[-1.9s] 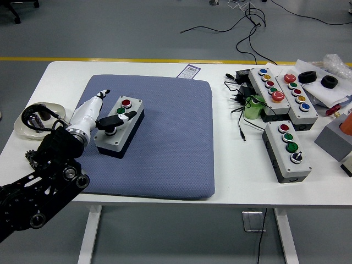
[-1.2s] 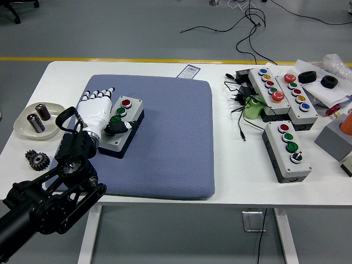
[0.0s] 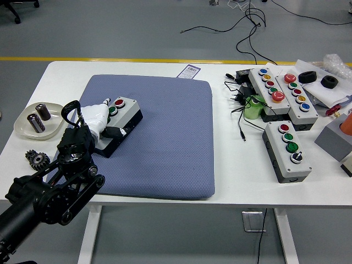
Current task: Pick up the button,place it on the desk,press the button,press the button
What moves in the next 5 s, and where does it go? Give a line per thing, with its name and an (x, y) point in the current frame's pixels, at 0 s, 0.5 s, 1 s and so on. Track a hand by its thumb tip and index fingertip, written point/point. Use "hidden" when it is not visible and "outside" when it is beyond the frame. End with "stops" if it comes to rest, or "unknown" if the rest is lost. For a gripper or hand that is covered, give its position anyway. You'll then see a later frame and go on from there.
grey push-button box: (114, 127) (112, 121) (131, 124) (141, 155) (144, 165) stops
white robot hand: (130, 130)/(109, 101) (128, 124)/(108, 97) (146, 130)/(137, 100) (152, 143)/(142, 127) (153, 123)/(141, 113) (149, 115)/(141, 108) (136, 132)/(128, 126) (144, 126)/(140, 123) (155, 124)/(152, 124) (159, 137)/(154, 137) (162, 147)/(156, 146)
human hand on the right: outside outside outside outside outside outside (36, 5)/(42, 9) (62, 8)/(68, 12) (88, 12)/(93, 16) (96, 15)/(101, 19) (104, 15)/(110, 21)

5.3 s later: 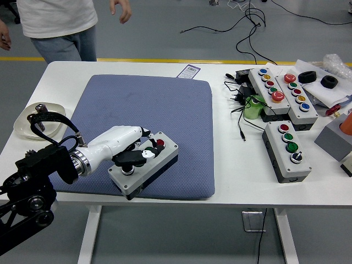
white robot hand: (163, 147)/(156, 146) (157, 147)/(151, 146) (156, 150)/(150, 150) (157, 148)/(150, 148) (167, 139)/(161, 139) (166, 140)/(160, 140) (164, 144)/(158, 143) (147, 111)/(142, 107) (123, 76)/(122, 70) (90, 67)/(96, 66) (74, 73)/(86, 76)
human hand on the left: (10, 43)/(9, 49) (38, 58)/(40, 63) (76, 28)/(76, 34) (96, 21)/(94, 25) (92, 29)/(93, 32) outside (10, 16)/(7, 22) outside outside outside outside
human hand on the right: (113, 14)/(122, 22) (137, 42)/(156, 50) (147, 125)/(183, 147) (156, 133)/(183, 158) (134, 76)/(150, 86) (87, 44)/(92, 48) (61, 43)/(66, 47) outside outside outside outside

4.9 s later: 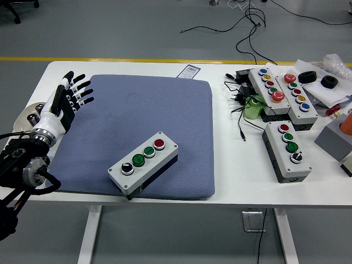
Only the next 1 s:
white robot hand: (72, 73)/(84, 76) (80, 72)/(93, 76) (93, 75)/(104, 80)

